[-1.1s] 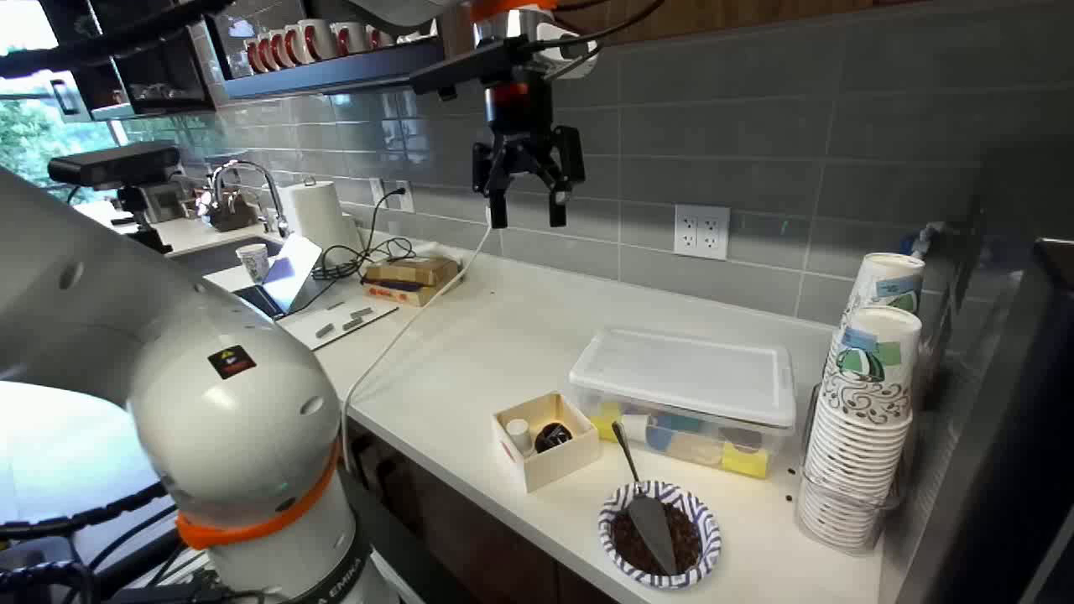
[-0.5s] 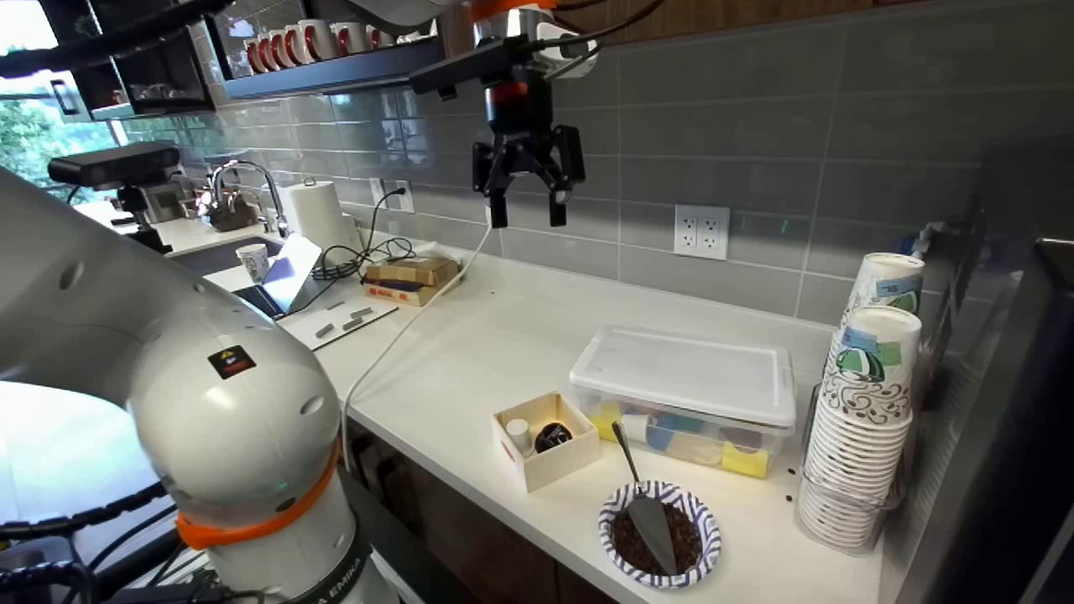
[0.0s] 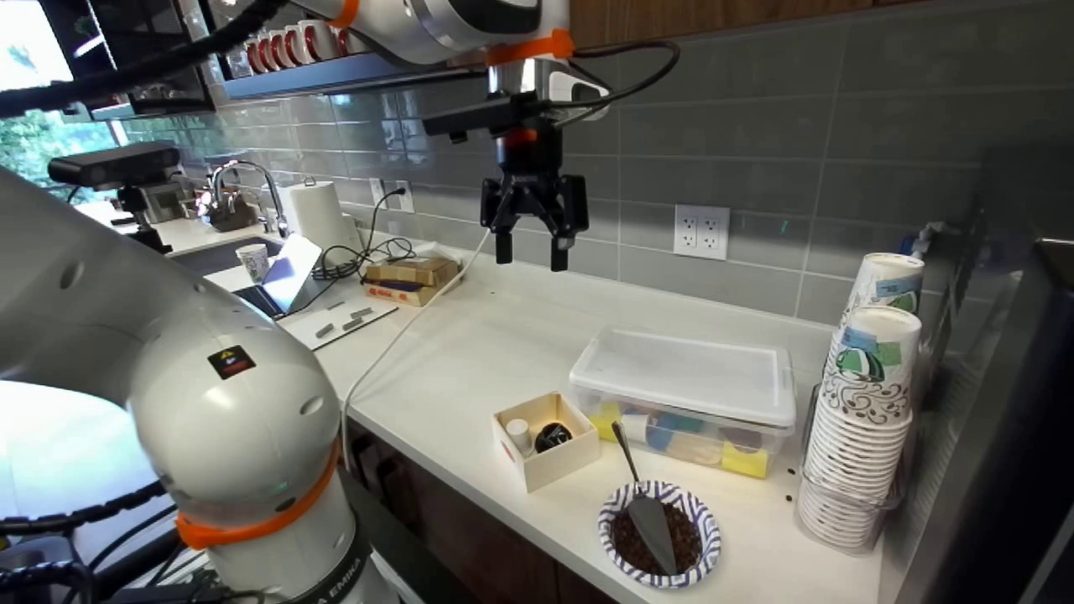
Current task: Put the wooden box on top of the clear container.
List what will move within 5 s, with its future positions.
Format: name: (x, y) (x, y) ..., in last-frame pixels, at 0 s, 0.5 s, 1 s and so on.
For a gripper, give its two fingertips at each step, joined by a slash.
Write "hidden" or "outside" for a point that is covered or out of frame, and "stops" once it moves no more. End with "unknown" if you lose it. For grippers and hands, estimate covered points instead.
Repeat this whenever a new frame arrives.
small wooden box: (545, 441) (545, 441) (545, 441) (545, 441) (545, 441) (545, 441) (545, 441) (545, 441) (548, 437) (546, 423) (537, 396)
gripper: (560, 270)/(508, 264) (559, 340)/(517, 322) (570, 375)/(534, 351) (571, 416)/(537, 389) (574, 443)/(541, 414) (581, 464)/(549, 432) (596, 464)/(568, 430) (594, 465)/(574, 436) (591, 455)/(585, 446) (587, 450)/(583, 444) (560, 427)/(557, 422)

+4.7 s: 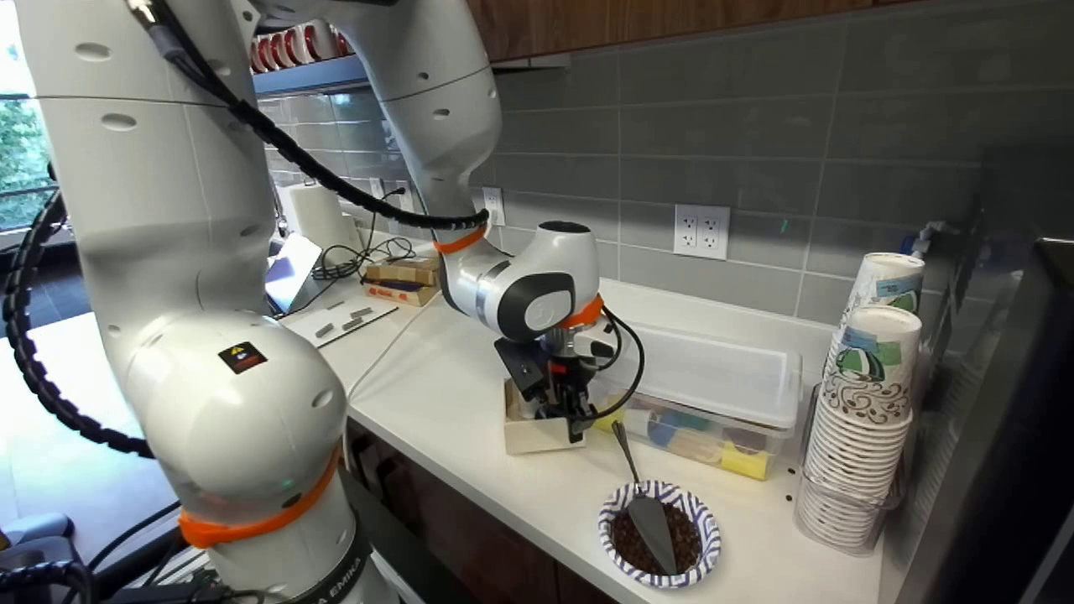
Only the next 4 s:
small wooden box: (542, 414) (532, 379) (522, 344) (558, 331) (611, 349) (653, 365) (680, 362) stops
gripper: (575, 439)/(571, 434) (547, 413)/(544, 409) (542, 368)/(538, 364) (594, 350)/(590, 347) (649, 374)/(646, 371) (685, 395)/(684, 391) (700, 397)/(699, 392) (702, 384)/(702, 379) (703, 389)/(703, 366)

